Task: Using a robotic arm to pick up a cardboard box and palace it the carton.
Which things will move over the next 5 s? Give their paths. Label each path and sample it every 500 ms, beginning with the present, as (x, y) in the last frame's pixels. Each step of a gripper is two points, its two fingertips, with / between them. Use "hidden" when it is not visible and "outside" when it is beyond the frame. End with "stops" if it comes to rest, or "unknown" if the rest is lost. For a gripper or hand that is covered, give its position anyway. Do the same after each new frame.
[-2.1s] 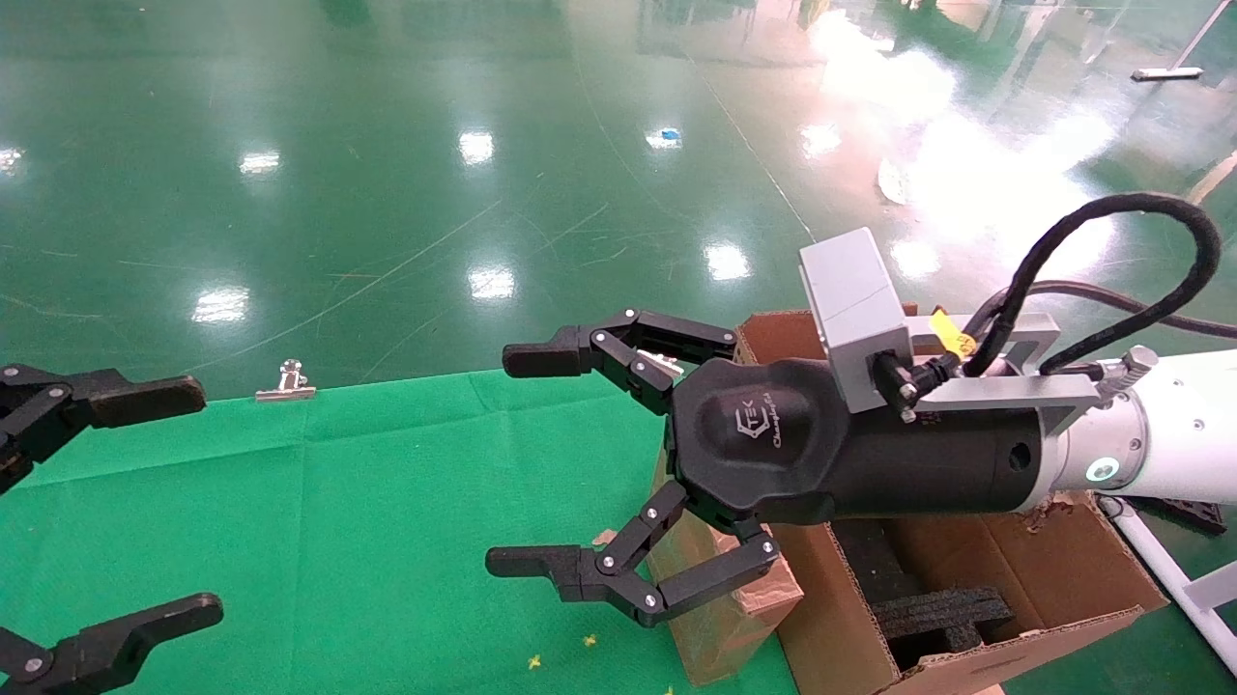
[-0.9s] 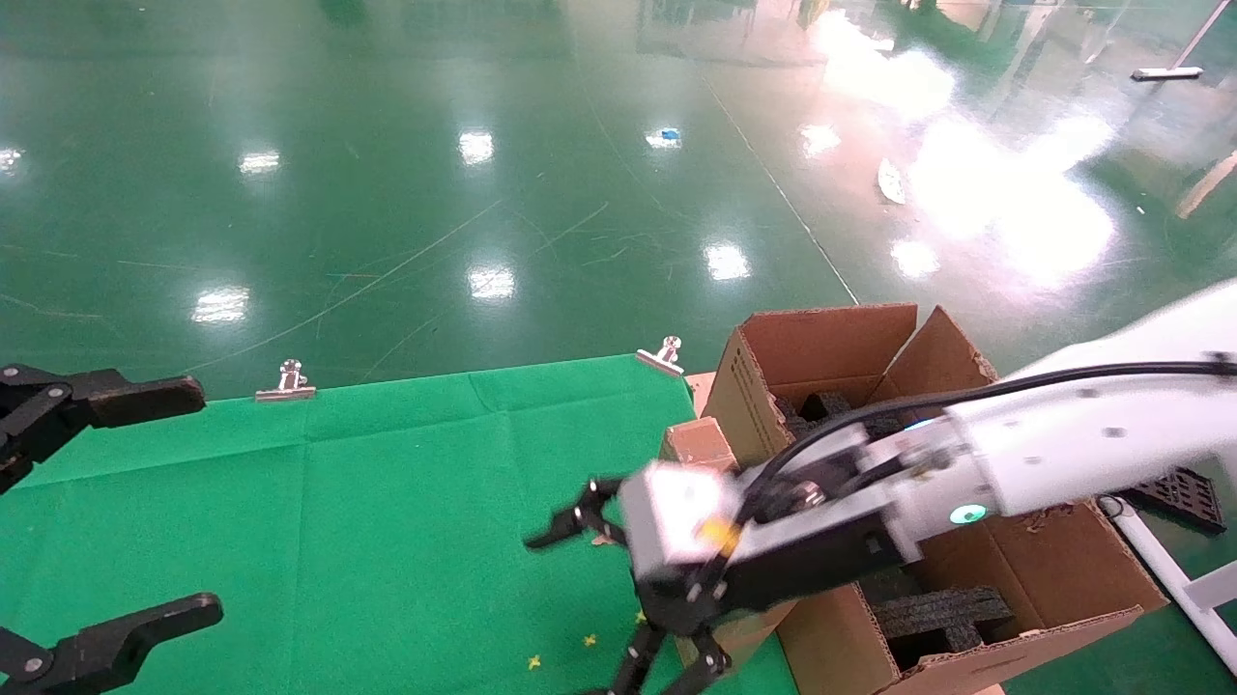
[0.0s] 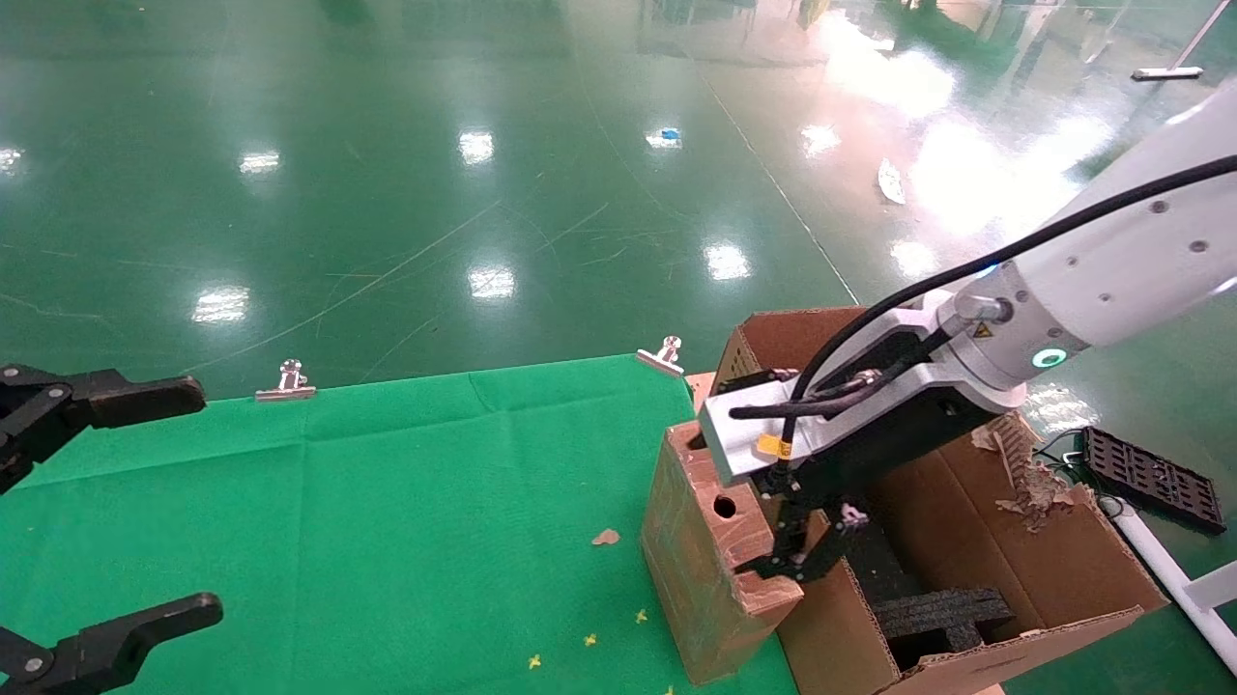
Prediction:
small brown cardboard box: (719, 552) (719, 552) (719, 552) (719, 552) (722, 554) (714, 540) (683, 494) (834, 271) (943, 277) (989, 455) (977, 478)
robot's right gripper: (712, 559)/(676, 463) (741, 574)/(705, 481) (720, 540)/(734, 457) (687, 563)/(728, 498) (690, 581)/(727, 514) (705, 589)/(733, 533) (680, 510)/(695, 485) (802, 220)/(813, 211) (962, 318)/(974, 313) (990, 432)/(1003, 429) (980, 471)/(993, 469)

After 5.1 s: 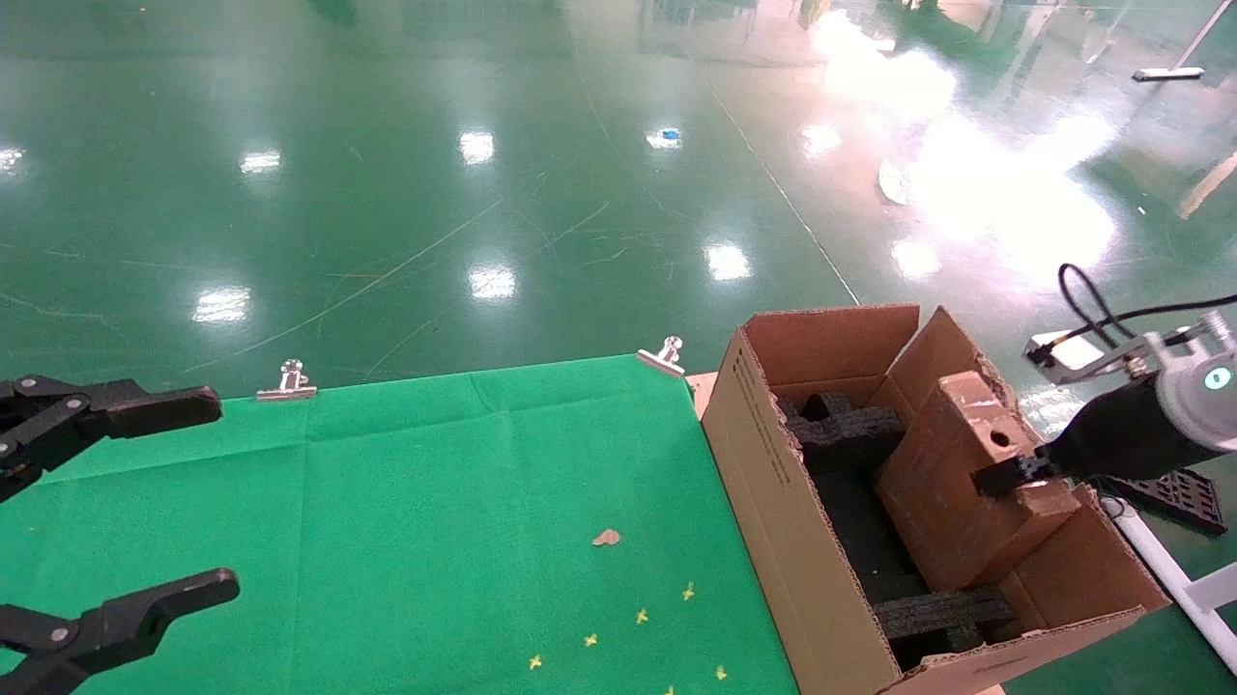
small brown cardboard box: (974, 483) (956, 498) (941, 512) (945, 514) (932, 522) (906, 539) stops
robot's right gripper: (973, 481)/(985, 478) (934, 519)/(945, 516) (938, 526)/(950, 522) (934, 526)/(956, 518) (912, 466)/(955, 450) (911, 299)/(964, 269) (845, 271)/(893, 230) (702, 311)/(738, 262) (590, 360)/(620, 291) (508, 440)/(531, 327) (470, 558)/(483, 381)

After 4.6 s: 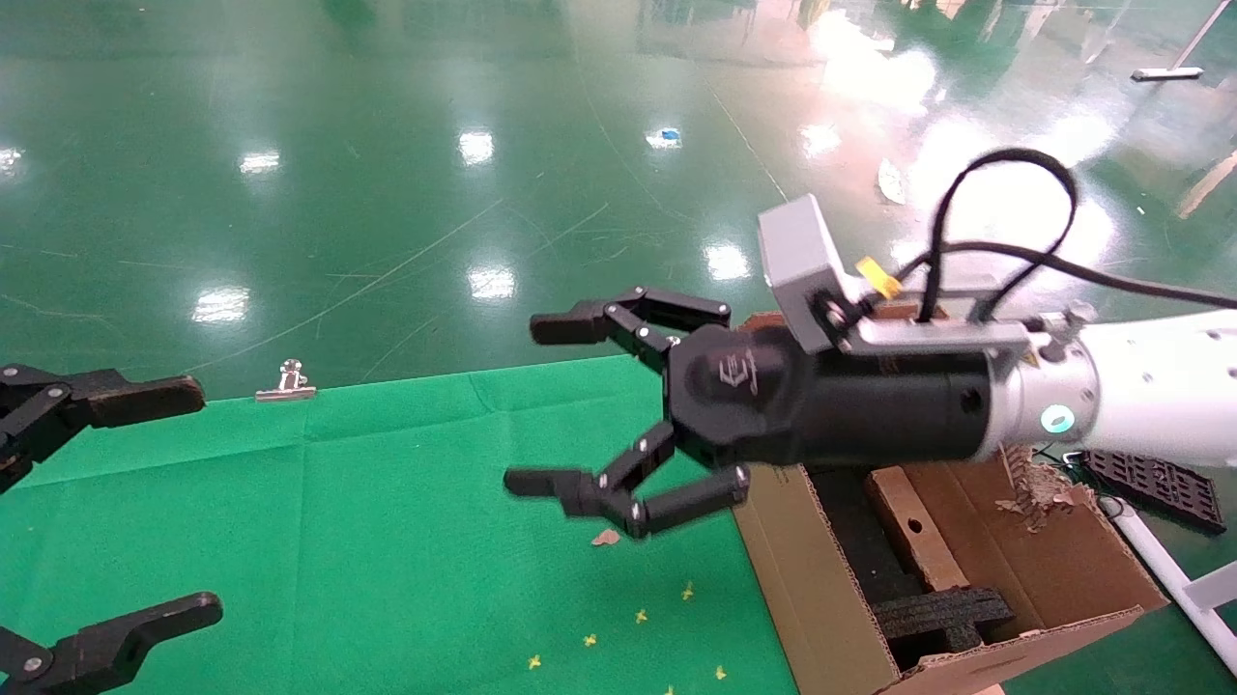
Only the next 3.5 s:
robot's right gripper: (496, 464)/(517, 338) (469, 565)/(482, 385) (472, 551)/(485, 378) stops

